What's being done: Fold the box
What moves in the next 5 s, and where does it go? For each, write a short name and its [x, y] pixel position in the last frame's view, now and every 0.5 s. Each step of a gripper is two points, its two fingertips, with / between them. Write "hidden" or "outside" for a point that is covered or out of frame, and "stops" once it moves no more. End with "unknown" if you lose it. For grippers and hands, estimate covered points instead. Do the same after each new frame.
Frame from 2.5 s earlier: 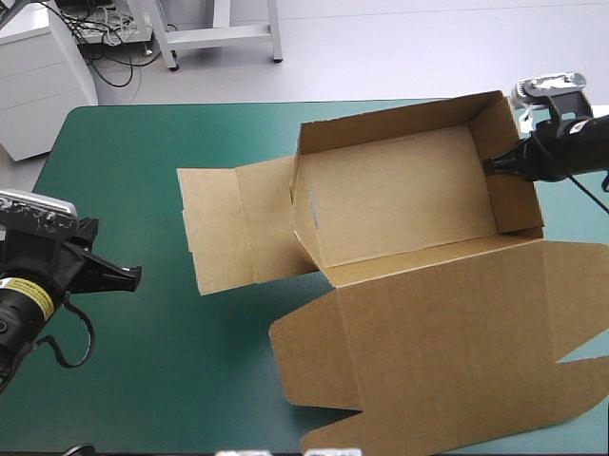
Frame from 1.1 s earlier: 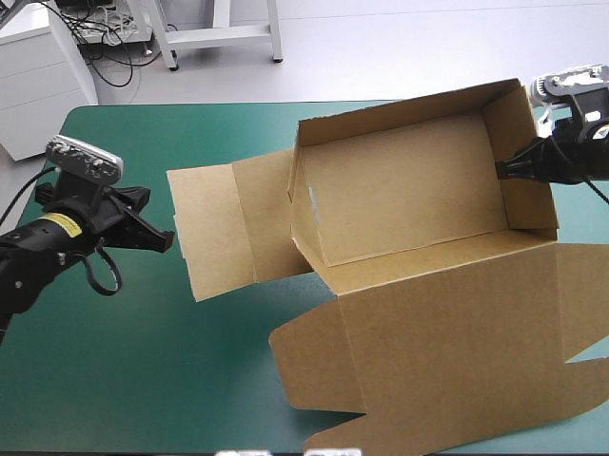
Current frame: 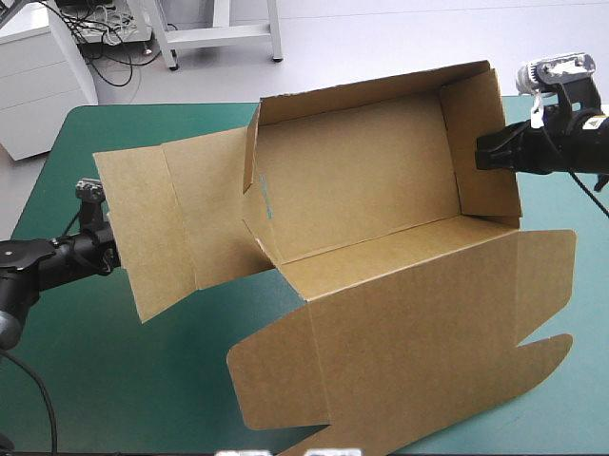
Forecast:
brown cardboard box: [366, 258] [372, 259] [375, 259] [372, 256] [366, 253] [355, 248] [347, 241] [334, 249] [328, 282] [332, 310] [338, 322]
left gripper: [175, 245]/[171, 237] [193, 227]/[190, 219] [210, 211]/[207, 202] [222, 201]/[218, 192] [235, 194]/[231, 184] [255, 188]/[247, 178] [267, 169]/[258, 164] [267, 165]/[242, 162] [274, 178]/[232, 180] [279, 201]/[239, 203] [274, 219]/[249, 220]
right gripper: [478, 158]/[492, 152] [472, 159]/[487, 153] [463, 159]/[480, 153] [442, 154]/[458, 150] [420, 150]/[439, 148] [403, 148]/[428, 146] [402, 143]/[428, 143] [395, 145]/[423, 148] [394, 167]/[420, 173] [400, 193]/[421, 200] [404, 210]/[421, 217]

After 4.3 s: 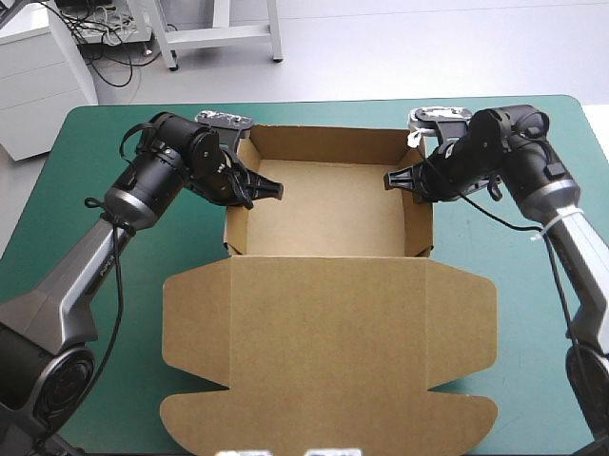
brown cardboard box: [329, 304] [336, 317] [341, 327] [345, 330] [345, 330] [345, 330] [345, 330] [345, 330] [345, 330] [363, 339] [394, 319]
left gripper: [281, 192]/[234, 195] [276, 211]/[245, 212] [273, 227]/[253, 227] [276, 234]/[255, 232] [248, 237]/[229, 222] [221, 241]/[204, 213] [194, 246]/[178, 206] [169, 361]/[154, 317] [156, 425]/[141, 378] stops
right gripper: [398, 185]/[421, 193] [402, 202]/[421, 209] [405, 217]/[420, 223] [404, 218]/[419, 225] [405, 213]/[416, 209] [405, 207]/[414, 194] [405, 202]/[411, 179] [395, 215]/[415, 195] [392, 227]/[421, 213] [402, 228]/[420, 223] [414, 191]/[428, 190]

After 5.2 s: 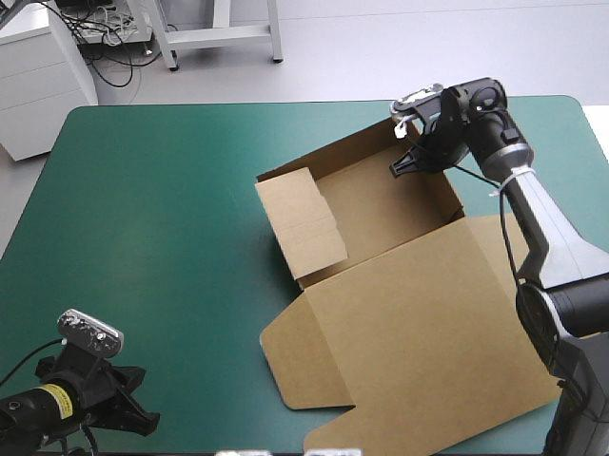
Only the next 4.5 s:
brown cardboard box: [405, 306] [469, 270] [508, 263] [517, 264] stops
left gripper: [157, 423]/[143, 375] [157, 422]/[143, 375] [157, 422]/[143, 374] [157, 422]/[143, 374] [157, 422]/[143, 374] [157, 422]/[143, 374] [157, 420]/[143, 372] [157, 414]/[143, 363] [165, 417]/[152, 368] [171, 430]/[157, 383]
right gripper: [419, 173]/[433, 172] [515, 151]/[532, 154] [584, 156]/[595, 161] [602, 180]/[607, 183] [603, 169]/[607, 165] [605, 140]/[603, 126] [588, 104]/[593, 96] [495, 252]/[507, 228] [469, 398]/[482, 344] [471, 437]/[485, 372]

